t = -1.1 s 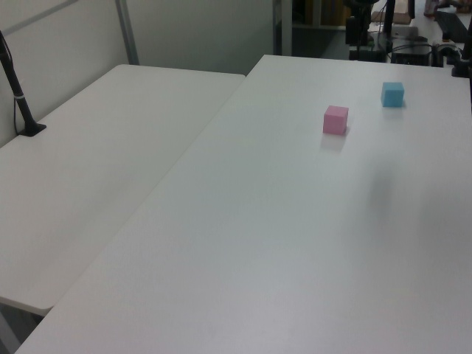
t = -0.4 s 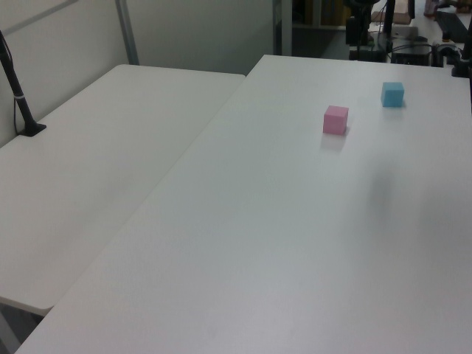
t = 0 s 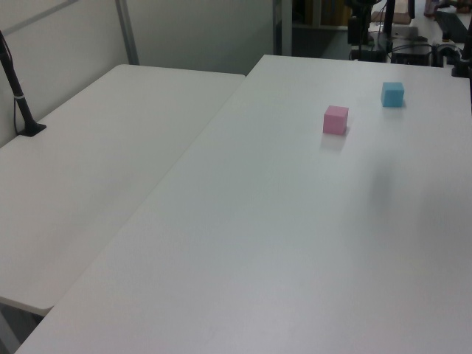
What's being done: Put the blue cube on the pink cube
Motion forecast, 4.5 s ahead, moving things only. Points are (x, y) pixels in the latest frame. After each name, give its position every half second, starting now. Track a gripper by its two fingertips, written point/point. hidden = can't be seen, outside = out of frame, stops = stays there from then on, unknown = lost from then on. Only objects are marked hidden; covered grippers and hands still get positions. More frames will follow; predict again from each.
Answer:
blue cube: (392, 94) (392, 94) (392, 94) (392, 94) (391, 94) (378, 83) (353, 76) (335, 89) (338, 95) (340, 102)
gripper: (363, 44)/(356, 57) (364, 37)/(355, 50) (380, 53)/(377, 68) (397, 71)/(396, 86) (399, 83)/(400, 98) (389, 79)/(388, 88) (361, 75)/(357, 83) (343, 88)/(339, 96) (347, 95)/(344, 103) (349, 96)/(345, 108)

